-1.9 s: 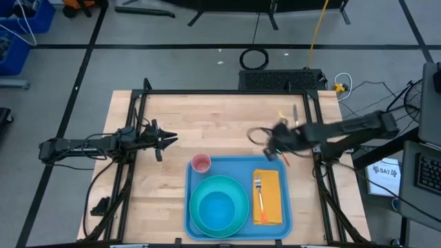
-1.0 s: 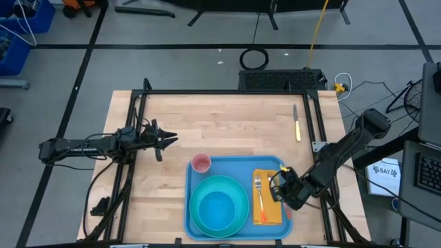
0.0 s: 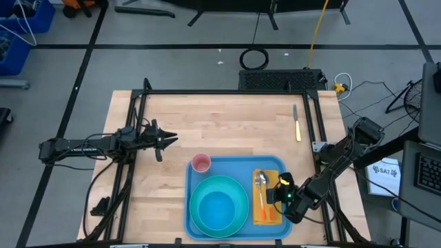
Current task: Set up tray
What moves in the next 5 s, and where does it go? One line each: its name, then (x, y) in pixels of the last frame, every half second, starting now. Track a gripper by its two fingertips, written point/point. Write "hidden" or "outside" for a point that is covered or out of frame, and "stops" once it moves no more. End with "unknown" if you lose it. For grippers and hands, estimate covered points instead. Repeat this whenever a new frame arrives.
robot's right gripper: (266, 192)/(266, 192) (268, 191)/(268, 191) (266, 194)/(266, 194) (267, 196)/(268, 196) (268, 194)/(270, 194) (275, 167)/(277, 166) (299, 130)/(302, 129) (297, 119)/(300, 119) (293, 123)/(296, 122) (296, 130)/(300, 130) (295, 131)/(298, 131)

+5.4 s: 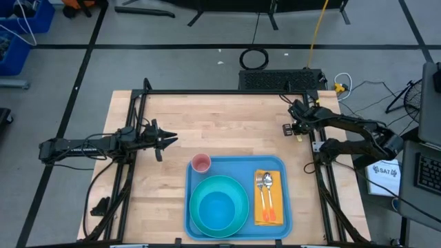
knife with cream handle: (297, 123) (283, 135) (280, 161) (277, 174) (282, 191) (280, 196) (276, 196) stops
robot's right gripper: (296, 130)/(298, 130) (282, 140)/(284, 140) (286, 171)/(288, 171) (277, 184)/(278, 184) (291, 203)/(293, 202) (288, 203)/(291, 202) (280, 206)/(283, 206) (279, 206)/(282, 206) (277, 207)/(280, 207) (274, 208)/(277, 208) (272, 210)/(277, 210)

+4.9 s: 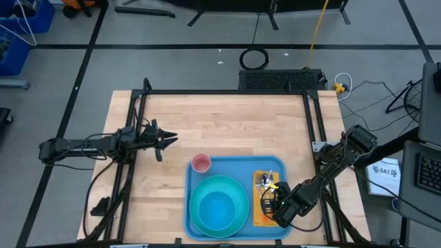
robot's right gripper: (272, 210)/(277, 209) (277, 208)/(282, 207) (282, 171)/(286, 167) (291, 133)/(295, 128) (286, 146)/(287, 140) (289, 146)/(289, 140) (280, 144)/(279, 139) (275, 137)/(275, 134) stops

